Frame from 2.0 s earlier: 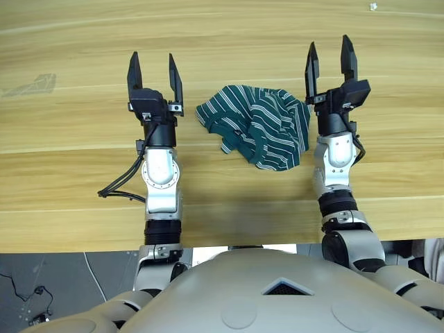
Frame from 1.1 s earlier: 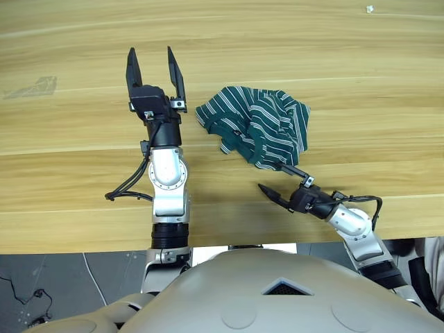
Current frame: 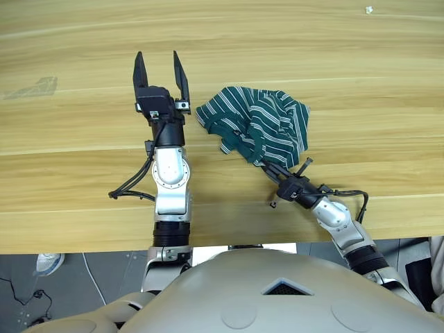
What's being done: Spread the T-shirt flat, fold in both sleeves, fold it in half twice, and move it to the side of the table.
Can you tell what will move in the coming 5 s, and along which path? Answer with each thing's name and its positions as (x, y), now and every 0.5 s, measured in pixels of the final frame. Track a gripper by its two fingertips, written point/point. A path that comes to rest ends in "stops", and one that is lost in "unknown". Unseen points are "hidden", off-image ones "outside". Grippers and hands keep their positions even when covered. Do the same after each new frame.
green striped T-shirt: (258, 125) (254, 113) (265, 104) (264, 108) (262, 108) (261, 109) (253, 89) (252, 101) (261, 159) (243, 100) (238, 29)
left gripper: (140, 51)/(175, 50) (130, 56)/(165, 63) (202, 114)/(221, 137) (216, 114)/(234, 135) (204, 95)/(223, 118) (210, 103)/(214, 108) (194, 52)/(197, 57) (188, 61)/(189, 66) (195, 161)/(195, 167) outside outside
right gripper: (260, 164)/(263, 160) (284, 91)/(288, 86) (288, 54)/(292, 46) (278, 62)/(282, 56) (277, 65)/(280, 59) (275, 67)/(279, 60) (302, 39)/(305, 33) (314, 61)/(317, 55) (306, 155)/(306, 150) outside outside

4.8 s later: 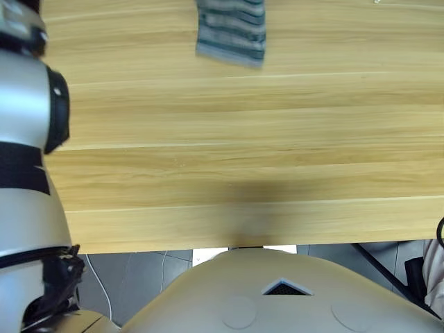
green striped T-shirt: (231, 28) (248, 31) (245, 108) (244, 147) (245, 155) (245, 157) (245, 157) (245, 157) (245, 157) (247, 156) (251, 155)
left gripper: outside (208, 31)/(208, 36) (209, 155)/(208, 159) (211, 204)/(207, 219) (191, 178)/(191, 213) (83, 83)/(135, 101) (128, 173)/(157, 166) (145, 191)/(166, 186) (147, 187)/(157, 184) (162, 180)/(166, 179) (201, 178)/(204, 178)
right gripper: outside (284, 26)/(284, 21) (292, 152)/(292, 148) (297, 216)/(294, 205) (295, 201)/(295, 176) (357, 25)/(395, 0) (366, 17)/(404, 0) (364, 9)/(407, 0) (362, 10)/(405, 0) (358, 14)/(400, 0) (353, 18)/(393, 0)

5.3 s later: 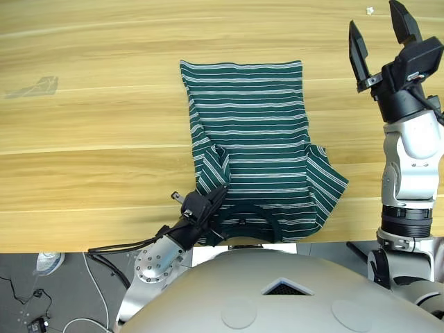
left gripper: (225, 185)/(228, 187) (241, 185)/(253, 194) (148, 145)/(162, 148) (100, 130)/(116, 128) (111, 133)/(127, 132) (119, 133)/(134, 133) (127, 134)/(142, 134) (133, 138)/(150, 145) (139, 143)/(158, 155) (170, 181)/(176, 195) (199, 215)/(199, 224)
right gripper: (352, 20)/(391, 0) (348, 32)/(386, 12) (340, 121)/(361, 110) (337, 176)/(349, 168) (323, 183)/(334, 176) (305, 184)/(312, 179) (287, 185)/(290, 182) (300, 172)/(309, 158) (312, 160)/(329, 134) (318, 190)/(324, 166) (311, 224)/(304, 210)

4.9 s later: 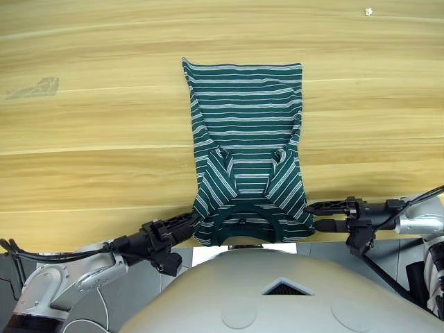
green striped T-shirt: (248, 153) (248, 153) (247, 158) (246, 159) (248, 147) (250, 134) (251, 127) (251, 127) (255, 122) (259, 136) (260, 165)
left gripper: (199, 214)/(199, 223) (201, 219)/(201, 224) (191, 225)/(191, 229) (184, 220)/(184, 224) (186, 173)/(186, 177) (188, 126)/(189, 130) (170, 86)/(179, 89) (123, 55)/(149, 57) (121, 34)/(154, 44) (134, 42)/(168, 57) (137, 67)/(172, 81)
right gripper: (312, 225)/(304, 209) (307, 221)/(305, 216) (317, 215)/(315, 209) (324, 202)/(324, 196) (322, 161)/(322, 155) (320, 121)/(321, 115) (315, 93)/(318, 85) (303, 85)/(312, 72) (295, 87)/(302, 72) (289, 139)/(291, 124) (284, 219)/(282, 203)

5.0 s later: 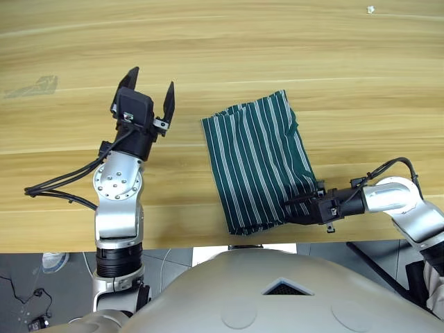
green striped T-shirt: (260, 165) (254, 159) (253, 163) (253, 163) (253, 163) (253, 164) (252, 165) (248, 166) (246, 167) (250, 190) (250, 163)
left gripper: (137, 67)/(172, 81) (150, 75)/(183, 89) (153, 76)/(185, 89) (151, 106)/(175, 129) (194, 162)/(199, 189) (217, 189)/(212, 218) (219, 203)/(214, 222) (221, 222)/(219, 227) (209, 218)/(207, 222) (202, 225)/(201, 230) (196, 131)/(198, 137)
right gripper: (284, 219)/(282, 203) (260, 203)/(260, 185) (235, 193)/(237, 175) (281, 174)/(285, 156) (299, 202)/(297, 189) (301, 215)/(296, 205) (297, 216)/(294, 212) (294, 214)/(291, 210) (298, 211)/(295, 207) (312, 208)/(311, 204) (300, 138)/(301, 132)

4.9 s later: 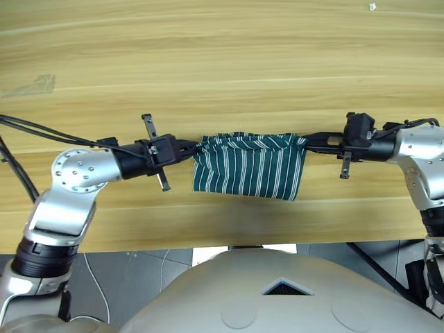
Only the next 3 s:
green striped T-shirt: (250, 165) (249, 157) (248, 155) (248, 155) (298, 124) (327, 120) (333, 126)
left gripper: (200, 144)/(200, 148) (180, 79)/(190, 90) (135, 60)/(153, 67) (141, 76)/(160, 78) (147, 85)/(166, 88) (158, 91)/(176, 94) (161, 57)/(183, 61)
right gripper: (300, 144)/(300, 139) (300, 112)/(305, 101) (268, 118)/(275, 102) (235, 158)/(235, 145) (291, 118)/(301, 113) (334, 80)/(349, 80) (339, 47)/(356, 46)

